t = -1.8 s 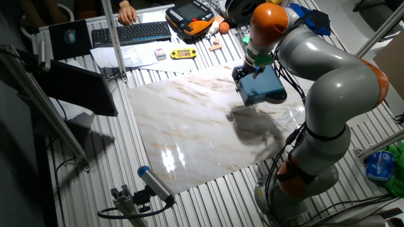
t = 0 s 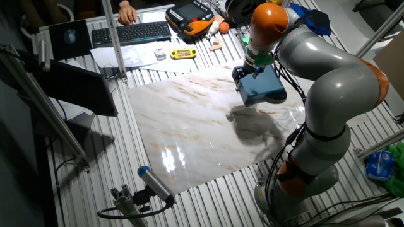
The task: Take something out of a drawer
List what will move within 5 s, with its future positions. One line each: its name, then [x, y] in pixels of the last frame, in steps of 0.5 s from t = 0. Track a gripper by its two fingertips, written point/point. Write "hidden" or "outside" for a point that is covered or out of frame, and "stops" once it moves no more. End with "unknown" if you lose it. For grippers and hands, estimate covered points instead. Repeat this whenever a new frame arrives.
gripper: [236, 82]/[252, 78] [236, 82]/[252, 78] [236, 82]/[252, 78] [236, 82]/[252, 78] [238, 82]/[250, 79] [240, 82]/[246, 81] [241, 83]/[241, 83] [239, 83]/[239, 83] stops

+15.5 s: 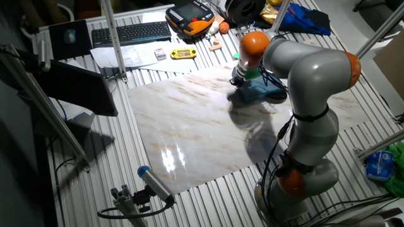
blue drawer: [257, 89] [257, 89] [257, 89] [256, 89] [256, 89] [254, 89] [252, 90] [251, 90] [249, 91] [247, 91] [246, 91]
gripper: [236, 86]/[237, 85] [236, 85]/[237, 85] [236, 85]/[237, 85] [236, 85]/[236, 85] [235, 85]/[235, 85] [233, 86]/[233, 86] [231, 87]/[231, 86] [230, 87]/[230, 87] [228, 87]/[229, 87] [227, 88]/[228, 88] [225, 88]/[226, 88]

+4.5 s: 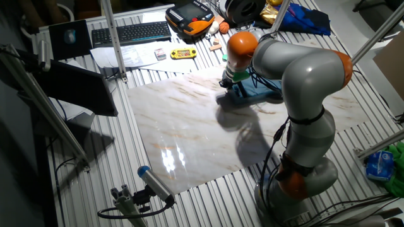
blue drawer: [247, 91] [246, 91] [244, 93] [242, 94] [240, 95] stops
gripper: [227, 88]/[228, 88] [225, 88]/[226, 88] [224, 89]/[224, 89] [221, 91]/[222, 90] [220, 92]/[220, 92] [219, 92]/[220, 92] [218, 92]/[219, 92] [217, 93]/[218, 93] stops

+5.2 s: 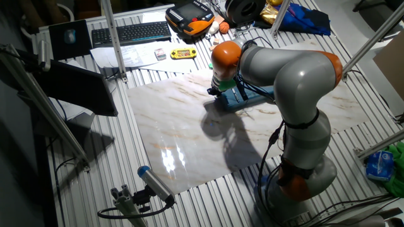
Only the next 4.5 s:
blue drawer: [238, 96] [237, 96] [237, 96] [237, 96] [237, 97] [235, 97] [234, 97] [232, 98] [230, 100] [228, 100]
gripper: [216, 95]/[217, 95] [216, 95]/[217, 95] [216, 95]/[217, 95] [216, 95]/[217, 95] [216, 95]/[217, 95] [214, 95]/[215, 95] [213, 96]/[214, 95] [210, 97]/[211, 96] [209, 97]/[210, 97] [207, 98]/[208, 98]

